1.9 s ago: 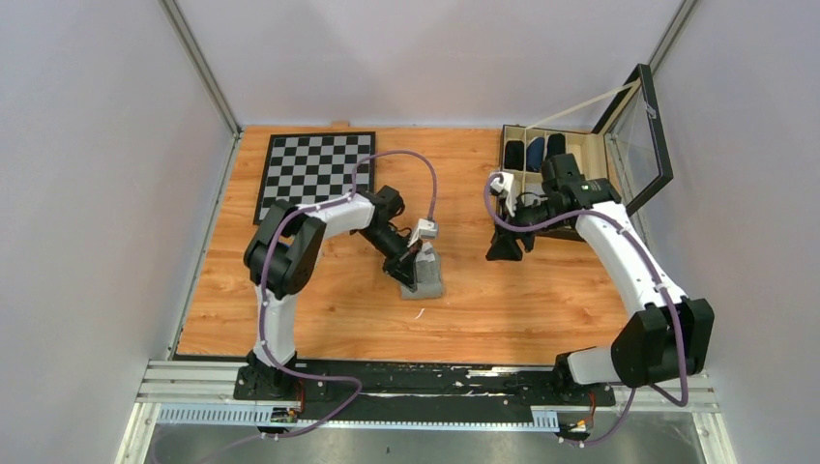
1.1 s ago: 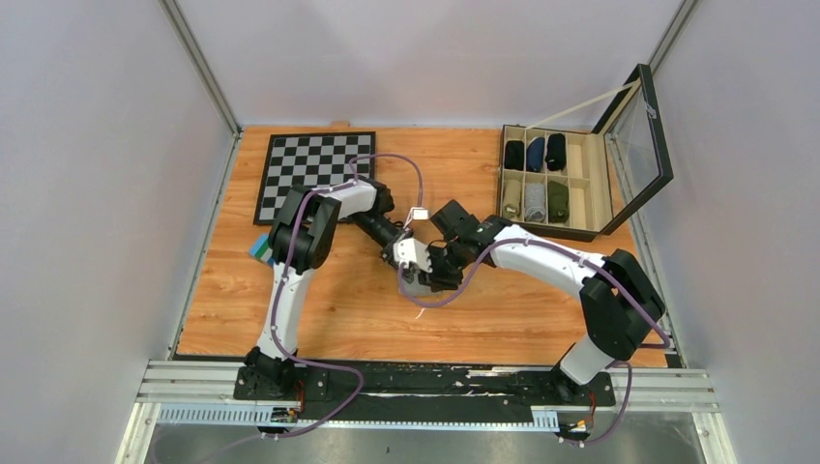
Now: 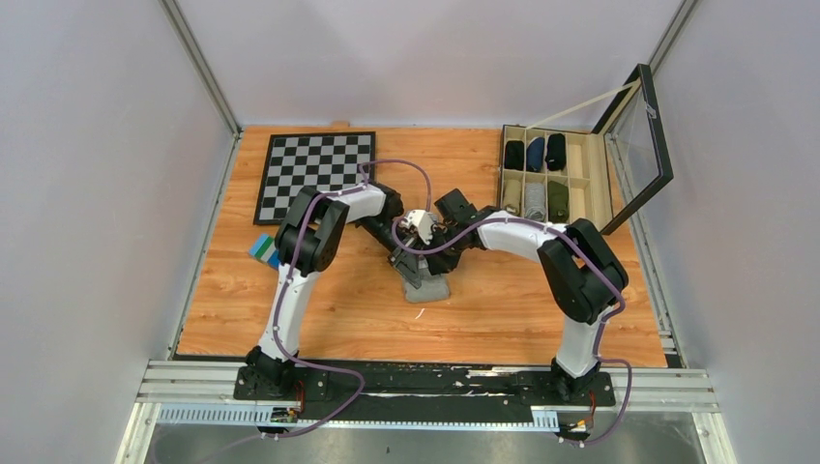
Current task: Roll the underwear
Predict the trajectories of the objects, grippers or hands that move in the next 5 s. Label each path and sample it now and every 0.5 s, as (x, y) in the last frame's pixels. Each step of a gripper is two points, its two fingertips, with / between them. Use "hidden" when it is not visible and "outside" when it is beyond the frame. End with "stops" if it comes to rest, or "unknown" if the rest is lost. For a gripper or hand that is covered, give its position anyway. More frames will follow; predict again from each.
robot's left gripper: (420, 287)/(420, 287) (418, 295)/(418, 295) (417, 296)/(417, 296) (416, 296)/(416, 296) (413, 294)/(413, 294) (382, 237)/(384, 240) (380, 249)/(380, 262) (416, 275)/(410, 289) (420, 282)/(420, 283) (418, 291)/(418, 291) (419, 291)/(419, 291)
robot's right gripper: (432, 272)/(433, 270) (432, 272)/(433, 269) (439, 289)/(439, 274) (433, 317)/(428, 299) (424, 305)/(423, 300) (424, 298)/(423, 296) (426, 284)/(426, 283) (426, 281)/(426, 281) (426, 281)/(426, 281) (465, 232)/(471, 220) (490, 254)/(500, 224)

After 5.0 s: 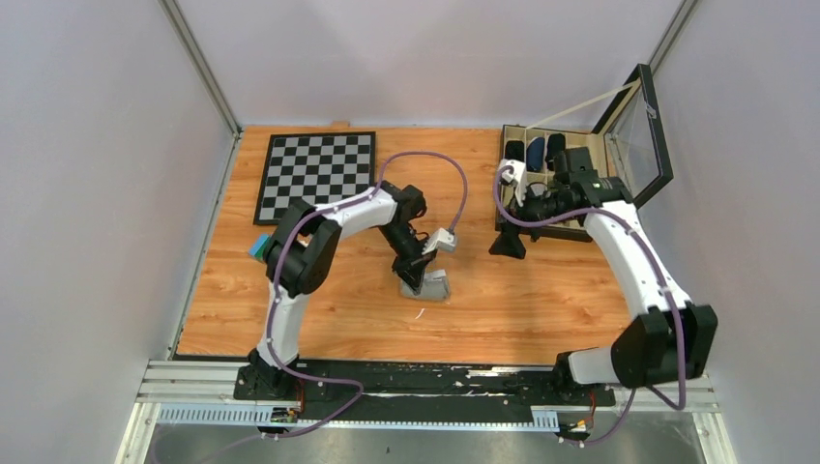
grey underwear: (425, 286) (426, 283) (427, 281) hidden hidden (427, 283) (505, 233) (559, 202) (576, 204) (581, 207) (580, 210)
robot's left gripper: (419, 292)/(419, 292) (422, 279)/(422, 279) (422, 280)/(422, 280) (421, 280)/(421, 280) (395, 247)/(399, 250) (346, 232)/(351, 238) (336, 241)/(341, 249) (335, 248)/(342, 257) (335, 252)/(342, 261) stops
robot's right gripper: (490, 251)/(501, 220) (462, 287)/(460, 261) (432, 294)/(427, 270) (432, 297)/(426, 274) (417, 283)/(414, 274) (432, 288)/(431, 278) (501, 234)/(505, 225) (579, 191)/(589, 186) (584, 201)/(594, 197) (574, 204)/(583, 205) (572, 208)/(582, 209)

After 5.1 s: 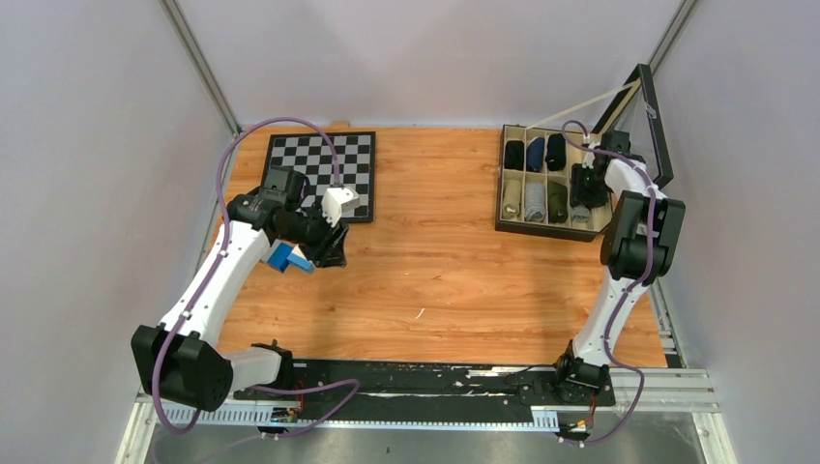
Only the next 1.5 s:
robot's left gripper: (338, 253)/(346, 263) (334, 254)/(343, 266) (320, 257)/(342, 280) (303, 242)/(334, 257)
robot's right gripper: (572, 207)/(584, 209) (576, 209)/(597, 211) (553, 218)/(590, 211) (544, 246)/(579, 231)

